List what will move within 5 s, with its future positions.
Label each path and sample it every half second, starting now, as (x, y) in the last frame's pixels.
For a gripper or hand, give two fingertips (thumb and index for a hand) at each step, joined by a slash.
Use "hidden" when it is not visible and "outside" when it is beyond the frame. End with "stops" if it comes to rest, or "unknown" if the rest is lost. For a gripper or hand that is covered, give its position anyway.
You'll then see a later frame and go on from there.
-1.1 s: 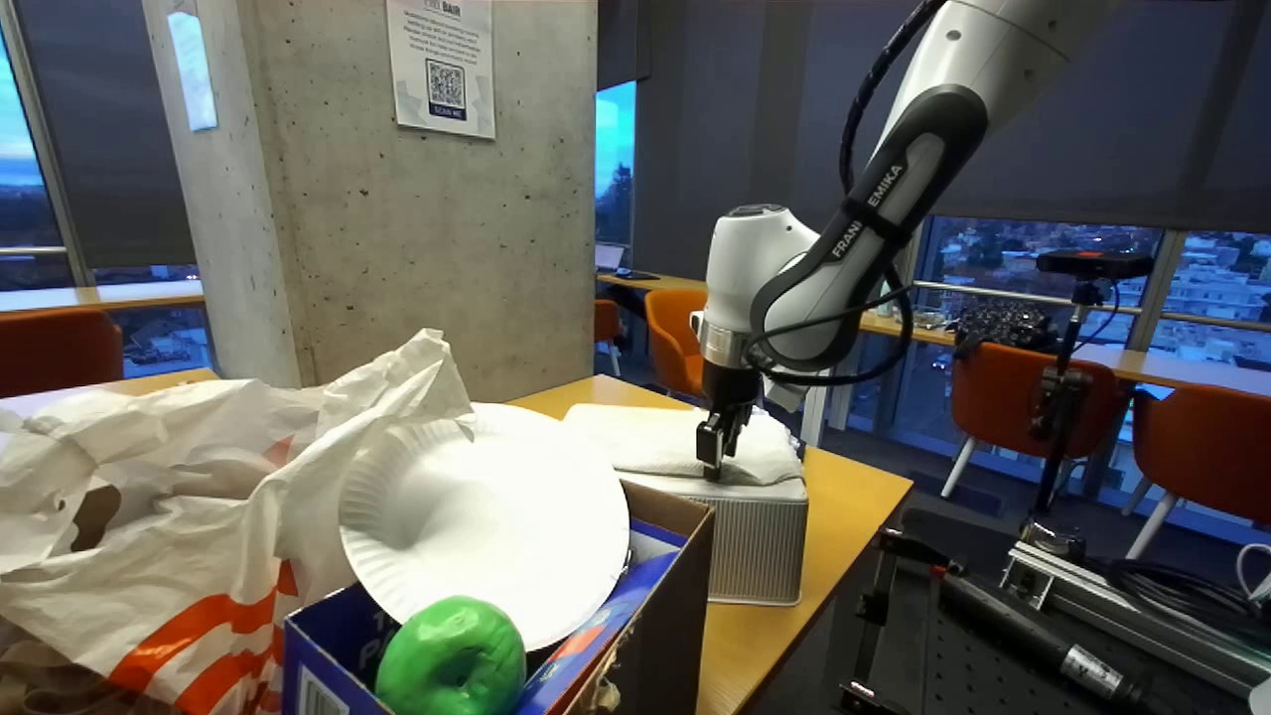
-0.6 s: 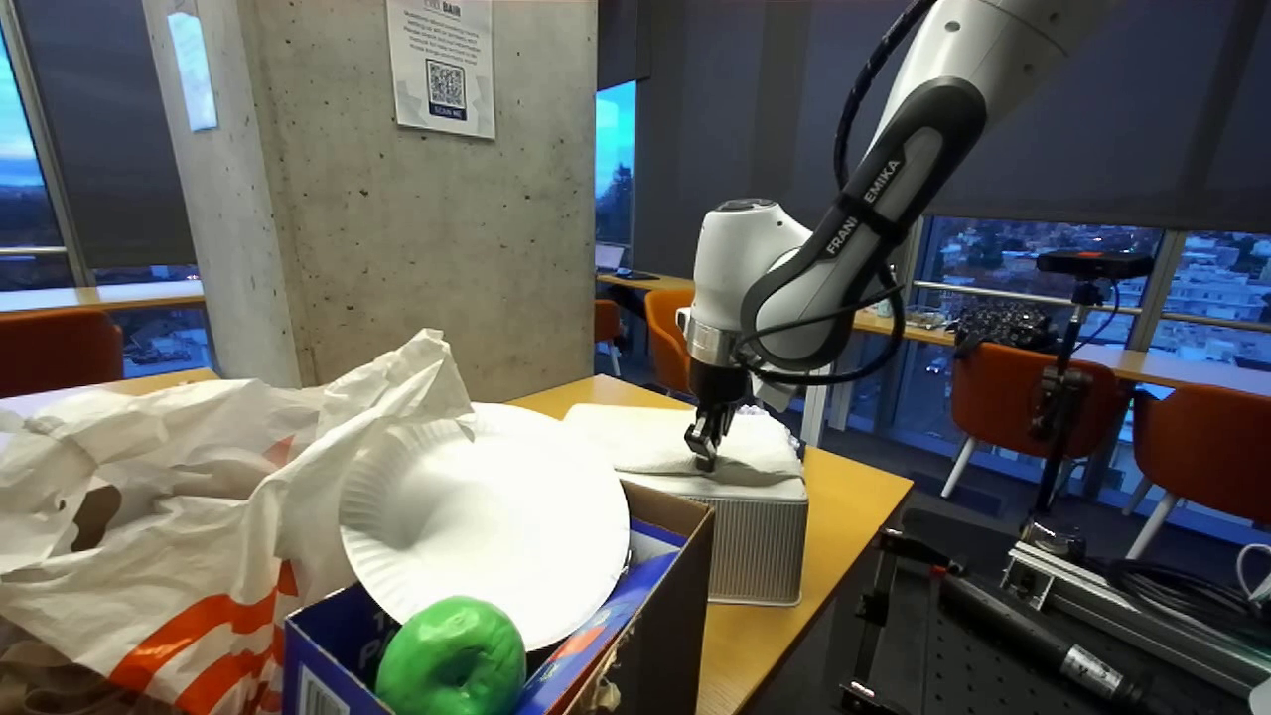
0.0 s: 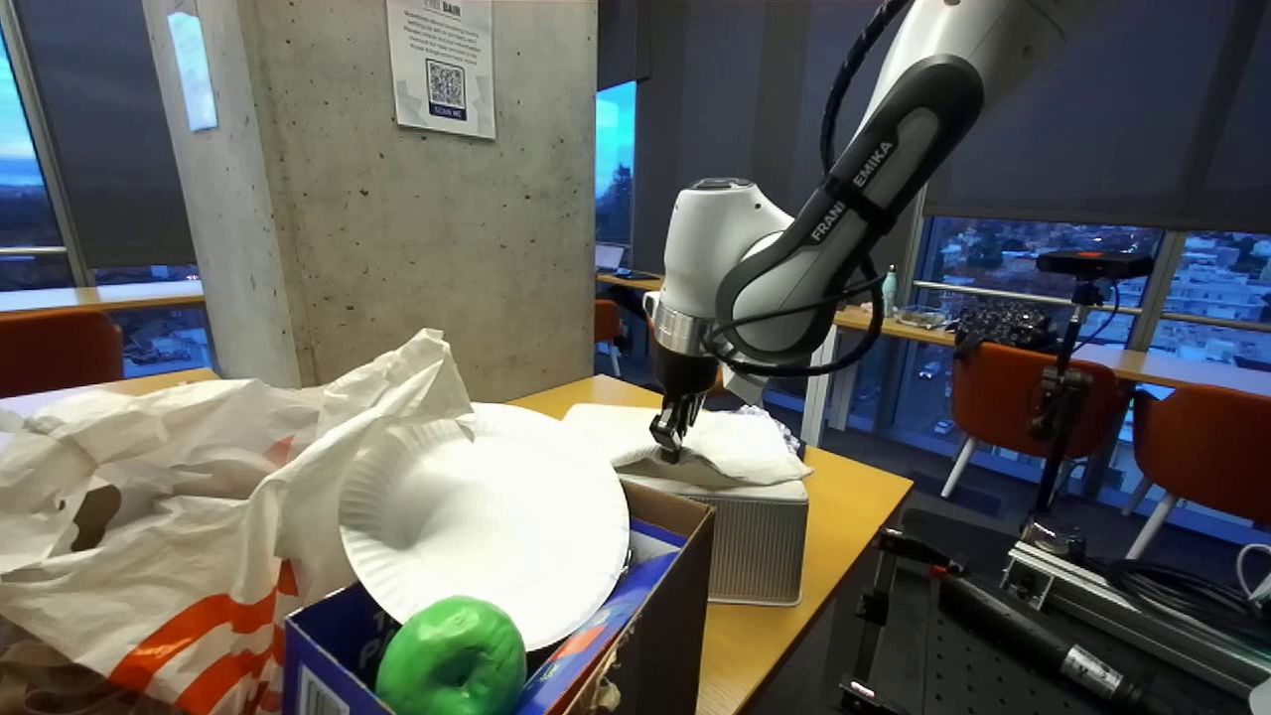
white paper towel: (691, 443) (694, 448) (697, 453) (699, 471) (699, 471) (699, 471) (697, 471) (695, 473) (701, 479) (712, 483) (717, 485)
gripper: (670, 457)/(670, 458) (646, 462)/(645, 463) (652, 475)/(651, 476) (684, 489)/(681, 499) (737, 462)/(723, 493) (744, 429)/(720, 460) (715, 435)/(690, 467) (710, 441)/(682, 470) (736, 457)/(706, 483) (765, 457)/(733, 480) (775, 456)/(741, 477)

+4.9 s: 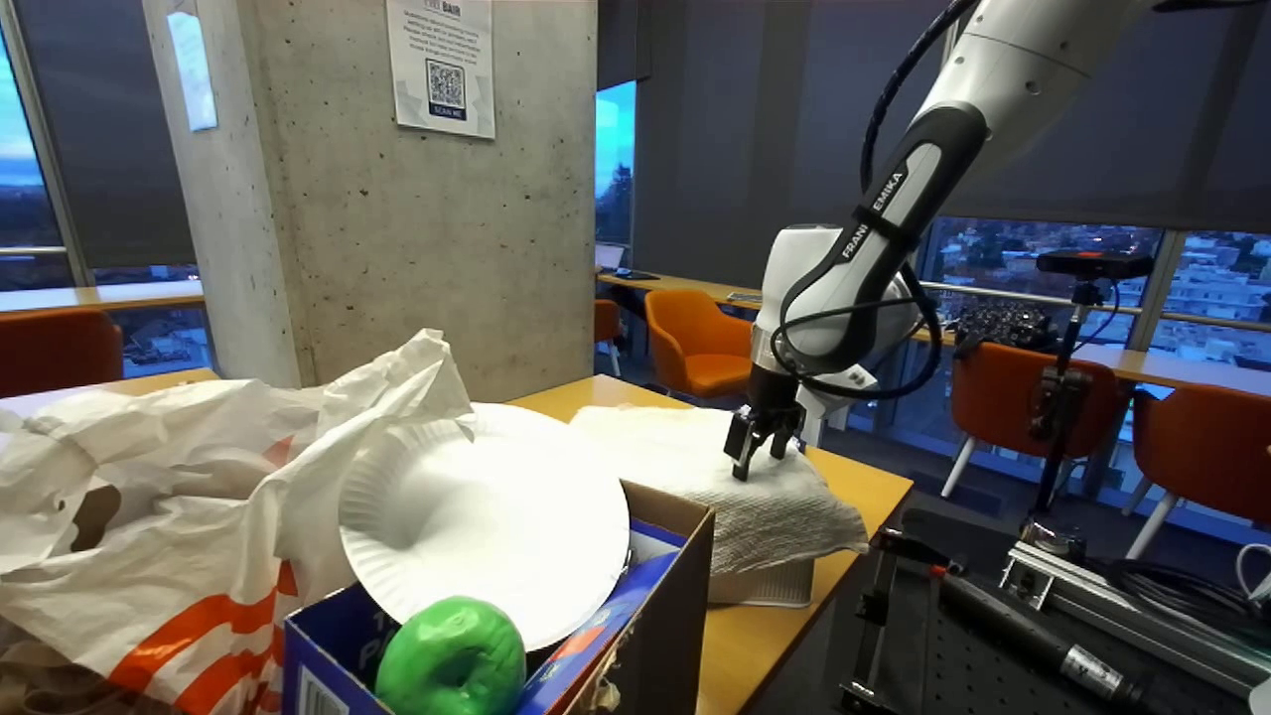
human hand: outside outside outside outside outside (1269, 469)/(1263, 477) (1268, 462)/(1259, 473) (1264, 450)/(1250, 466) (1261, 444)/(1244, 461) (1262, 433)/(1244, 448) outside
gripper: (775, 457)/(740, 477) (780, 430)/(746, 450) (739, 408)/(707, 428) (702, 412)/(669, 432) (690, 429)/(656, 450) (694, 434)/(659, 454) (704, 436)/(670, 455) (717, 436)/(683, 455) (732, 427)/(698, 447) (741, 421)/(707, 441) (747, 400)/(713, 417)

